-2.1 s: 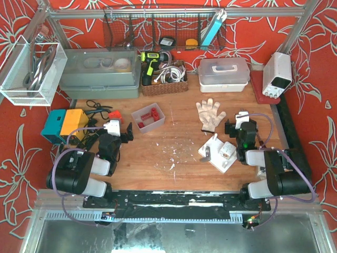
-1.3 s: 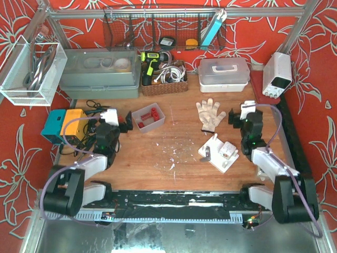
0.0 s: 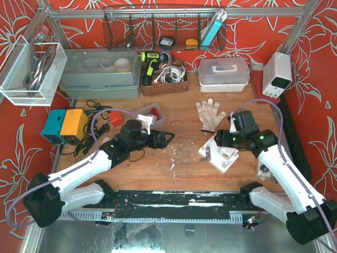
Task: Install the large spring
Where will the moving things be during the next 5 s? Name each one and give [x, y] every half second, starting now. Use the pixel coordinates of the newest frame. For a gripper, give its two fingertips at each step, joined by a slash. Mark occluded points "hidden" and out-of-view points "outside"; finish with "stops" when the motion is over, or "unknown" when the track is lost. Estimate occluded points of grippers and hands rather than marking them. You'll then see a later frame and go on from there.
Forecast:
small grey metal bracket: [206, 155] [206, 155] [206, 155] hidden hidden hidden hidden [216, 130] hidden [229, 119] [230, 119]
robot's left gripper: [159, 132]/[173, 135] [160, 145]/[175, 153] [153, 139]/[170, 146] [151, 138]/[168, 144] [149, 137]/[167, 143] [148, 137]/[166, 143] [148, 137]/[166, 142] [155, 140]/[171, 148] [157, 140]/[171, 150] [158, 141]/[172, 151] [155, 141]/[170, 150]
robot's right gripper: [215, 138]/[229, 140] [209, 154]/[219, 154] [204, 154]/[215, 155] [202, 156]/[212, 157] [203, 156]/[208, 156] [204, 160]/[205, 160] [208, 160]/[210, 160] [220, 126]/[222, 126] [231, 112]/[233, 113] [229, 111]/[234, 116] [230, 112]/[242, 120]

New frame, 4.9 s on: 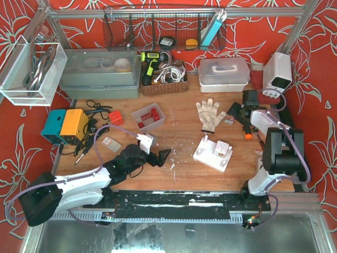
small white block: [222, 149] [222, 149] [222, 149] [222, 149] [222, 149] [222, 149] hidden hidden [225, 108] stops
robot's left gripper: [155, 141]/[170, 150] [152, 140]/[168, 148] [153, 140]/[169, 149] [160, 142]/[174, 153] [164, 144]/[176, 156] [164, 143]/[176, 155] [161, 141]/[174, 152] [160, 140]/[173, 151] [159, 140]/[173, 150] [153, 138]/[169, 145] [143, 112]/[154, 112]
robot's right gripper: [230, 111]/[241, 119] [229, 125]/[247, 135] [221, 142]/[237, 150] [214, 143]/[231, 150] [213, 146]/[228, 152] [214, 146]/[226, 151] [218, 124]/[230, 129] [223, 106]/[234, 110] [219, 106]/[231, 110] [221, 104]/[239, 110] [210, 124]/[229, 125]

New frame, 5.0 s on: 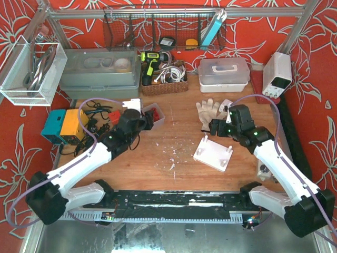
large red spring: [156, 116] [156, 116] hidden hidden hidden hidden hidden [175, 117] [184, 124] [189, 125] [189, 126]
robot's left gripper: [142, 112]/[153, 111] [147, 113]/[154, 112] [152, 113]/[159, 113] [152, 114]/[160, 114] [151, 114]/[159, 115] [152, 115]/[158, 115] [152, 109]/[158, 109] [175, 111]/[180, 115] [184, 126]/[187, 133] [188, 123]/[191, 130] [189, 123]/[192, 130]
robot's right gripper: [210, 125]/[229, 126] [209, 129]/[227, 129] [210, 127]/[228, 128] [210, 127]/[228, 128] [210, 127]/[228, 128] [210, 127]/[228, 128] [210, 126]/[228, 127] [204, 119]/[217, 119] [201, 111]/[205, 121] [193, 116]/[194, 127] [188, 118]/[188, 125]

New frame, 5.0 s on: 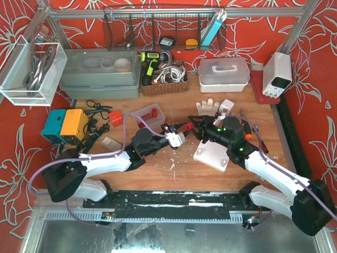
large red spring: [189, 126] [195, 124] [213, 116] [214, 125] [208, 131] [206, 133] [206, 137] stops
robot's left gripper: [189, 123]/[192, 130] [189, 122]/[193, 130] [175, 118]/[189, 136] [152, 118]/[170, 124] [150, 123]/[167, 127] [152, 124]/[169, 129] [153, 125]/[170, 130] [150, 121]/[168, 125] [148, 112]/[155, 113] [152, 110]/[158, 111] [153, 111]/[159, 112]
robot's right gripper: [188, 118]/[188, 125] [193, 118]/[193, 123] [210, 109]/[215, 111] [211, 125]/[218, 123] [205, 126]/[211, 125] [204, 127]/[210, 126] [203, 128]/[209, 126] [203, 125]/[218, 122] [208, 121]/[228, 116] [208, 124]/[229, 119] [209, 124]/[229, 120]

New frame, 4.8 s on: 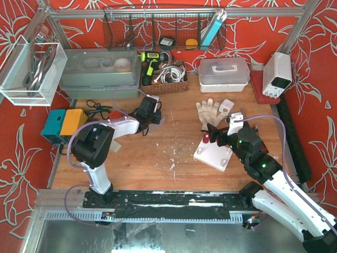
robot's left gripper: [152, 112]/[158, 113] [154, 110]/[158, 111] [154, 110]/[156, 111] [153, 109]/[159, 110] [155, 108]/[161, 109] [156, 107]/[160, 107] [153, 106]/[160, 107] [154, 106]/[163, 108] [157, 105]/[162, 106] [154, 110]/[159, 111] [153, 107]/[158, 108]
robot's right gripper: [209, 124]/[229, 119] [210, 124]/[231, 120] [211, 125]/[231, 121] [211, 125]/[231, 121] [213, 124]/[234, 121] [215, 125]/[236, 122] [214, 125]/[235, 122] [215, 125]/[236, 122] [216, 125]/[237, 122] [216, 125]/[237, 122] [211, 127]/[232, 124]

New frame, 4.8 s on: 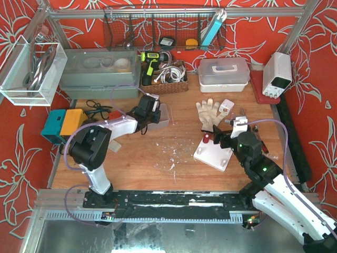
large red spring: hidden hidden [177, 119] [181, 122] [183, 124] [187, 128] [202, 140] [202, 143] [201, 144] [201, 145] [202, 148]
robot's left gripper: [153, 110]/[158, 112] [161, 106]/[166, 107] [174, 116]/[179, 119] [180, 121]/[184, 125] [180, 121]/[185, 125] [178, 117]/[191, 128] [162, 114]/[179, 120] [159, 115]/[176, 120] stops
robot's right gripper: [214, 126]/[235, 123] [196, 133]/[209, 126] [181, 135]/[190, 125] [178, 129]/[188, 119] [180, 127]/[185, 122] [184, 132]/[189, 127] [198, 143]/[203, 139] [198, 147]/[203, 144] [198, 148]/[202, 144] [198, 148]/[203, 145] [199, 148]/[208, 143]

